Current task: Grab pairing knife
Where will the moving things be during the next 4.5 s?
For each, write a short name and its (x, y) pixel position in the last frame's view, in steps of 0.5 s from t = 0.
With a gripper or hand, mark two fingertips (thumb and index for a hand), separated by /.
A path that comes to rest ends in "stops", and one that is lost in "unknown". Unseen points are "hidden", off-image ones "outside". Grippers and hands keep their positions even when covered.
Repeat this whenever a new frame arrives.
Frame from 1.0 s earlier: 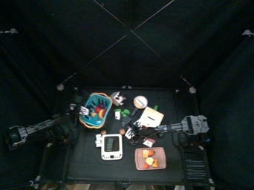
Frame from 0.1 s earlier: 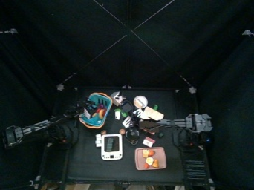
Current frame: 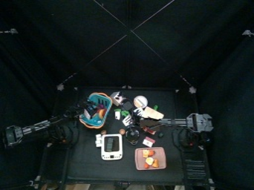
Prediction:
human hand: outside outside outside (140, 189)/(157, 186) (139, 189)/(155, 183) (138, 188)/(153, 180) (137, 187)/(152, 179) (136, 187)/(151, 178) (136, 187)/(151, 179) (135, 189)/(150, 182)
robot's right gripper: (124, 117)/(131, 111) (125, 107)/(133, 102) (124, 101)/(132, 95) (127, 100)/(133, 94) (125, 101)/(131, 94) (123, 101)/(128, 95) (123, 100)/(128, 94) (122, 99)/(126, 94) (122, 99)/(126, 94) (124, 98)/(125, 96)

